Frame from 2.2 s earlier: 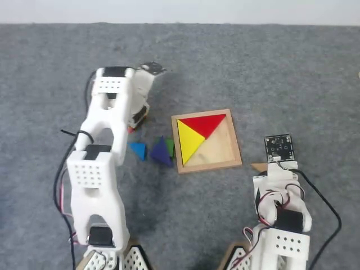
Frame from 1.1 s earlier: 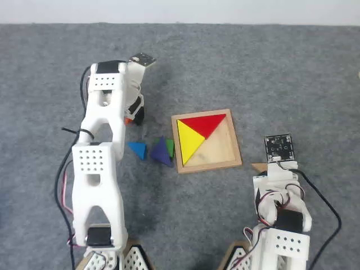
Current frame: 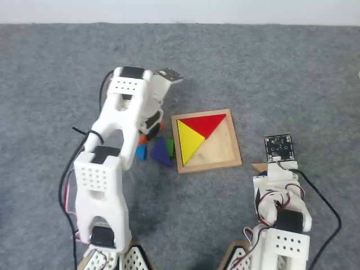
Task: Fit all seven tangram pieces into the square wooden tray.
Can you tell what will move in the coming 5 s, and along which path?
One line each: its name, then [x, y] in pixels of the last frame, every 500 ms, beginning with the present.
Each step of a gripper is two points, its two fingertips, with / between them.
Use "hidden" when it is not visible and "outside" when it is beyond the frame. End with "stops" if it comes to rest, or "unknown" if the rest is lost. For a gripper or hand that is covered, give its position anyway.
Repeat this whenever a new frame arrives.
orange parallelogram: [150, 134] [148, 130] [149, 130] [151, 130] [169, 122] [213, 133] [227, 136] [226, 137] [226, 135] [225, 135] [223, 135]
left gripper: [144, 129]/[151, 139] [140, 124]/[147, 135] [143, 125]/[154, 141] [146, 125]/[154, 139] [166, 117]/[173, 129] [214, 125]/[223, 136] [226, 128]/[235, 137] [227, 126]/[240, 134] [223, 122]/[237, 126] [219, 121]/[232, 126] [223, 125]/[234, 132]

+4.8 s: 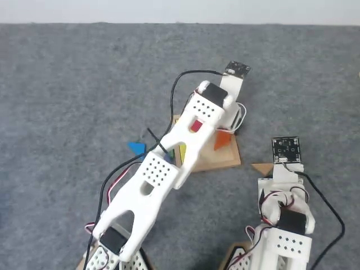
orange parallelogram: [224, 135] [221, 135] [219, 135] hidden hidden [221, 132] [224, 128] stops
large yellow triangle: [188, 141] [188, 141] [188, 141] [188, 141] [189, 141] [192, 141] [195, 142] stops
left gripper: [224, 128]/[236, 134] [220, 122]/[231, 129] [219, 131]/[229, 140] [215, 144]/[225, 153] [217, 142]/[226, 151] [222, 131]/[232, 139] [227, 115]/[238, 122] [222, 130]/[232, 138] [222, 130]/[233, 139] [224, 126]/[235, 134] [207, 99]/[219, 104]

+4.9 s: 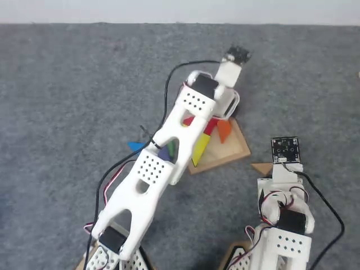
dark blue triangle: [161, 154] [161, 154] [161, 154] [161, 154] [162, 154] [159, 159] [156, 162] stops
small tan triangle: [263, 168] [263, 168] [263, 168] [263, 168] [263, 168] [263, 168] [263, 168] [263, 168] [263, 168] [261, 168] [255, 168]
left gripper: [222, 111]/[233, 117] [147, 53]/[160, 54] [123, 150]/[135, 153] [144, 152]/[155, 158] [163, 153]/[174, 159] [160, 153]/[171, 160] [148, 149]/[160, 155] [140, 144]/[153, 147] [133, 143]/[146, 146] [129, 143]/[141, 145] [129, 143]/[141, 145]
right gripper: [266, 177]/[276, 178] [265, 177]/[275, 177] [263, 179]/[273, 178] [262, 183]/[273, 182] [262, 186]/[272, 185] [262, 187]/[272, 186] [265, 180]/[275, 178] [268, 171]/[279, 168] [263, 174]/[273, 165] [259, 175]/[268, 164] [255, 173]/[263, 163]

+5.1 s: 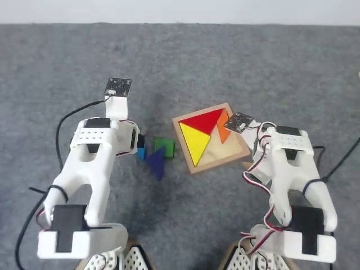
small tan triangle: [254, 168] [241, 155] [229, 142] [217, 129] [213, 134] [213, 131] [217, 137] [217, 138] [217, 139] [217, 138] [218, 136]
right gripper: [254, 173]/[262, 163] [240, 158]/[248, 150] [225, 143]/[234, 137] [210, 129]/[220, 124] [206, 132]/[217, 126] [207, 125]/[219, 121] [208, 123]/[220, 118] [212, 134]/[224, 130] [216, 142]/[226, 138] [218, 139]/[228, 135] [222, 132]/[232, 129]

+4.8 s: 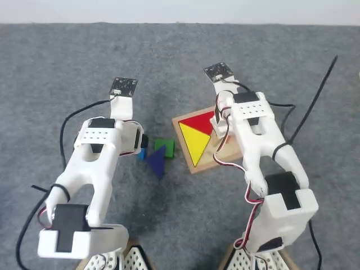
left gripper: [133, 143]/[145, 146] [133, 143]/[145, 146] [133, 143]/[145, 146] [133, 143]/[145, 146] [133, 144]/[145, 146] [133, 144]/[145, 146] [132, 142]/[144, 145] [138, 143]/[151, 147] [154, 147]/[171, 153] [156, 148]/[175, 154] [155, 139]/[170, 143]
right gripper: [220, 134]/[231, 130] [223, 130]/[233, 126] [221, 130]/[231, 127] [219, 132]/[229, 129] [223, 134]/[233, 130] [226, 136]/[237, 133] [242, 150]/[253, 148] [254, 165]/[265, 164] [260, 179]/[271, 178] stops

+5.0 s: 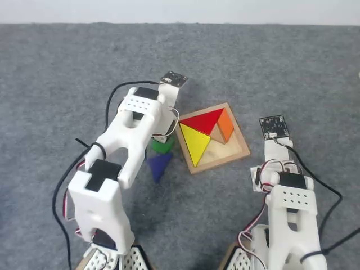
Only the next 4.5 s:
green square: [163, 143] [161, 143] [166, 141] hidden [221, 142] [218, 145] [214, 147] [223, 147] [229, 146] [229, 146]
left gripper: [155, 139]/[170, 143] [151, 141]/[168, 148] [158, 137]/[173, 143] [163, 110]/[176, 115] [215, 137]/[228, 147] [207, 135]/[220, 143] [200, 133]/[211, 140] [197, 138]/[207, 146] [200, 130]/[211, 137] [158, 106]/[169, 110]
right gripper: [260, 179]/[271, 178] [260, 179]/[271, 178] [260, 179]/[271, 178] [264, 178]/[275, 178] [284, 178]/[295, 179] [283, 177]/[294, 179] [282, 177]/[293, 178] [282, 177]/[292, 178] [285, 173]/[296, 175] [266, 162]/[277, 161]

